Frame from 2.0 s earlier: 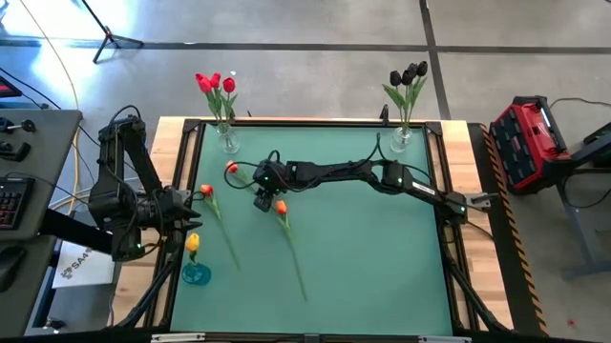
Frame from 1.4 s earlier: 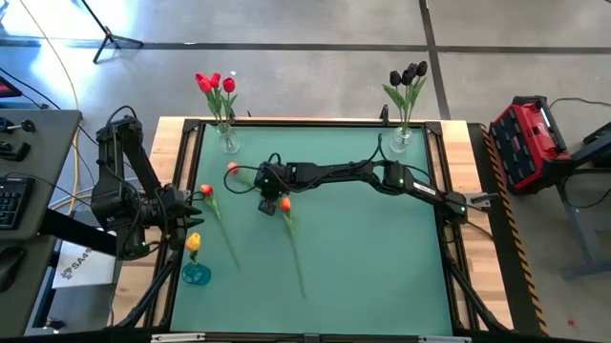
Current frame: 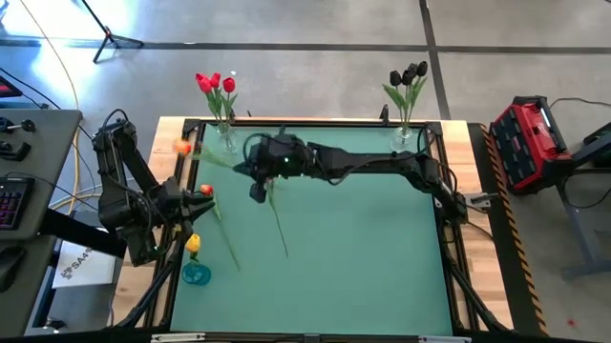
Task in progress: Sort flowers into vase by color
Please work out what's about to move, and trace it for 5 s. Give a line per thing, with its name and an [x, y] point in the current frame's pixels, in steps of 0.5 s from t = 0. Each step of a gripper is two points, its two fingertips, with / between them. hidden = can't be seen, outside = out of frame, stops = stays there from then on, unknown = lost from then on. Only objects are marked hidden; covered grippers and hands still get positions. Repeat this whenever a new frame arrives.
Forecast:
orange tulip: [227, 165] [228, 188] [232, 201] [229, 198] [228, 189] [226, 186] [212, 198] [193, 217] [190, 229] [187, 233] [180, 251]
orange tulip: [275, 209] [288, 250] [298, 271] stops
robot's left gripper: [213, 198]/[215, 202] [213, 193]/[215, 201] [214, 190]/[221, 206] [220, 185]/[229, 200] [230, 172]/[241, 187] [234, 176]/[237, 181] [229, 181]/[229, 181] [218, 222]/[218, 222] [198, 230]/[198, 230] [194, 231]/[193, 231] [186, 256]/[186, 256]
robot's right gripper: [235, 170]/[235, 170] [237, 200]/[237, 200] [242, 207]/[242, 207] [242, 186]/[242, 186] [242, 190]/[242, 190] [241, 196]/[241, 196] [245, 192]/[249, 185] [253, 210]/[257, 202] [255, 224]/[259, 215] [259, 225]/[263, 218] [257, 227]/[262, 220]

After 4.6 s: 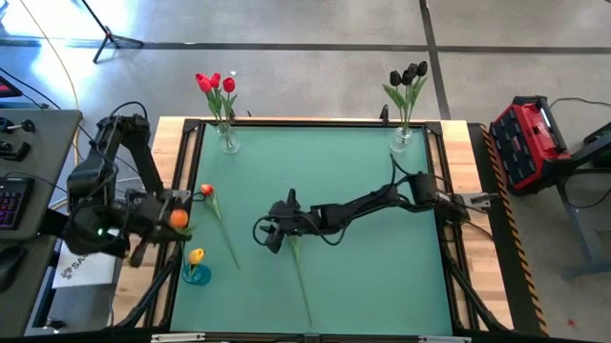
orange tulip: [186, 233] [179, 255] [177, 261] [179, 258] [182, 256] [184, 253] [184, 248] [185, 243] stops
robot's left gripper: [192, 238]/[192, 238] [184, 259]/[184, 260] [182, 264]/[182, 264] [184, 259]/[184, 259] [187, 259]/[187, 259] [198, 248]/[196, 258] [201, 226]/[198, 240] [203, 207]/[200, 222] [201, 210]/[198, 224] [201, 210]/[197, 224] [205, 194]/[204, 208]
robot's right gripper: [260, 227]/[265, 220] [258, 227]/[262, 220] [258, 226]/[262, 219] [257, 220]/[262, 214] [257, 221]/[262, 214] [258, 229]/[262, 222] [261, 233]/[266, 226] [249, 236]/[253, 229] [226, 224]/[230, 217] [237, 224]/[241, 218] [270, 218]/[276, 210]

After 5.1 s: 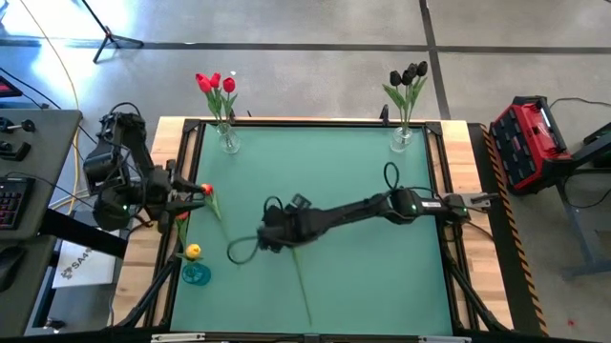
orange tulip: [299, 271] [299, 271] [300, 270] [304, 268] [292, 243] [251, 232] [232, 226] [221, 220] [221, 222] [219, 222] [211, 204]
robot's left gripper: [206, 191]/[205, 204] [215, 215]/[212, 231] [211, 210]/[208, 226] [207, 200]/[205, 217] [209, 199]/[208, 215] [210, 200]/[210, 216] [215, 205]/[216, 221] [216, 208]/[215, 225] [229, 214]/[229, 231] [230, 223]/[230, 224] [221, 204]/[221, 204]
robot's right gripper: [277, 220]/[282, 212] [287, 242]/[293, 235] [290, 241]/[297, 234] [288, 240]/[291, 237] [279, 221]/[279, 221] [243, 227]/[243, 227] [221, 205]/[221, 205] [211, 217]/[211, 217] [213, 222]/[213, 222] [213, 223]/[213, 222] [220, 203]/[222, 193]

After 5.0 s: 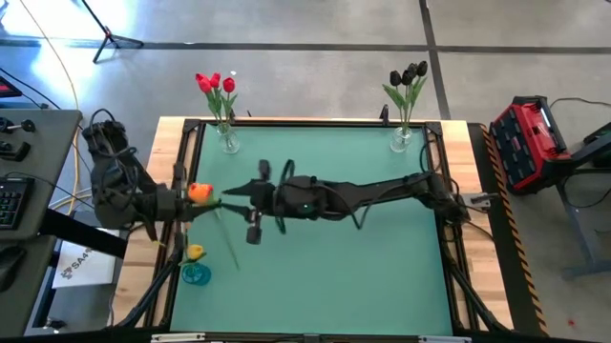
orange tulip: [187, 247] [186, 248] [186, 248] [186, 249] [188, 255] stops
orange tulip: [211, 204] [200, 197] [198, 197] [194, 209] [199, 220] [194, 232] [155, 280] [164, 266] [170, 264] [179, 263] [185, 260]
robot's left gripper: [221, 204]/[221, 204] [208, 201]/[208, 201] [200, 204]/[200, 204] [196, 215]/[196, 215] [203, 225]/[203, 225] [201, 235]/[201, 235] [167, 285]/[167, 285] [167, 268]/[167, 268] [172, 266]/[172, 266] [178, 265]/[178, 266] [188, 248]/[187, 260]
robot's right gripper: [220, 203]/[222, 193] [253, 200]/[257, 193] [266, 218]/[270, 211] [274, 235]/[276, 229] [274, 235]/[277, 230] [274, 235]/[277, 229] [273, 228]/[276, 223] [273, 228]/[276, 223] [273, 228]/[276, 223] [273, 228]/[276, 223] [246, 226]/[250, 220]

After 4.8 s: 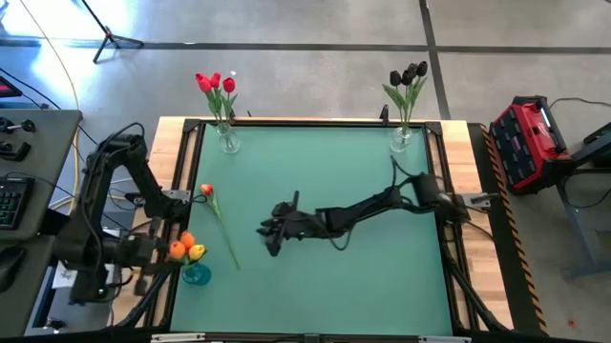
orange tulip: [185, 261] [185, 258] [188, 253] [189, 248] [187, 246] stops
robot's left gripper: [186, 255]/[185, 263] [187, 244]/[187, 257] [190, 241]/[190, 254] [197, 226]/[198, 238] [202, 207]/[204, 216] [202, 194]/[203, 204] [203, 175]/[207, 184] [208, 172]/[214, 178] [215, 184]/[220, 190] [218, 179]/[225, 182] [210, 200]/[218, 201]
robot's right gripper: [258, 229]/[261, 224] [226, 225]/[230, 219] [232, 227]/[236, 221] [239, 225]/[243, 219] [269, 210]/[273, 203] [281, 223]/[283, 215] [299, 206]/[303, 198] [321, 192]/[326, 185] [333, 203]/[339, 197] [333, 211]/[338, 206] [336, 216]/[340, 210]

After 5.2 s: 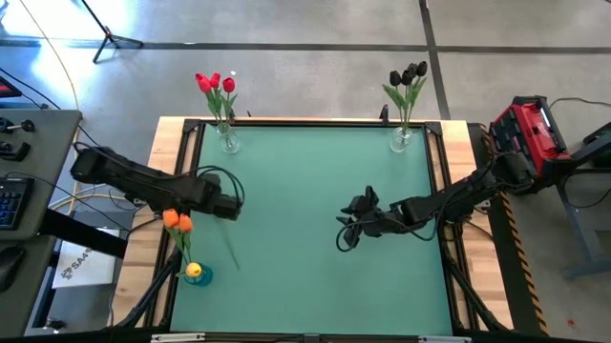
orange tulip: [189, 250] [189, 250] [189, 250] [189, 250] [188, 251] [182, 255] [173, 260] [174, 255] stops
orange tulip: [182, 247] [182, 247] [182, 247] [182, 247] [180, 248] [173, 253] [162, 260] [166, 258] [172, 253] stops
orange tulip: [221, 226] [222, 225] [222, 224] [222, 223] [232, 205] [238, 189] [225, 184] [197, 213] [187, 256] [185, 272] [186, 281]
robot's left gripper: [210, 202]/[220, 203] [212, 217]/[226, 218] [216, 223]/[225, 223] [223, 221]/[223, 221] [235, 202]/[236, 202] [243, 186]/[244, 186] [228, 191]/[228, 191] [202, 218]/[202, 218] [190, 257]/[190, 257] [187, 277]/[187, 277] [188, 280]/[188, 280]
robot's right gripper: [337, 217]/[340, 211] [337, 218]/[341, 212] [340, 222]/[344, 216] [340, 221]/[344, 215] [340, 215]/[345, 209] [335, 217]/[340, 212] [331, 223]/[336, 220] [329, 229]/[334, 226] [329, 227]/[333, 224] [325, 224]/[329, 221] [324, 225]/[329, 221]

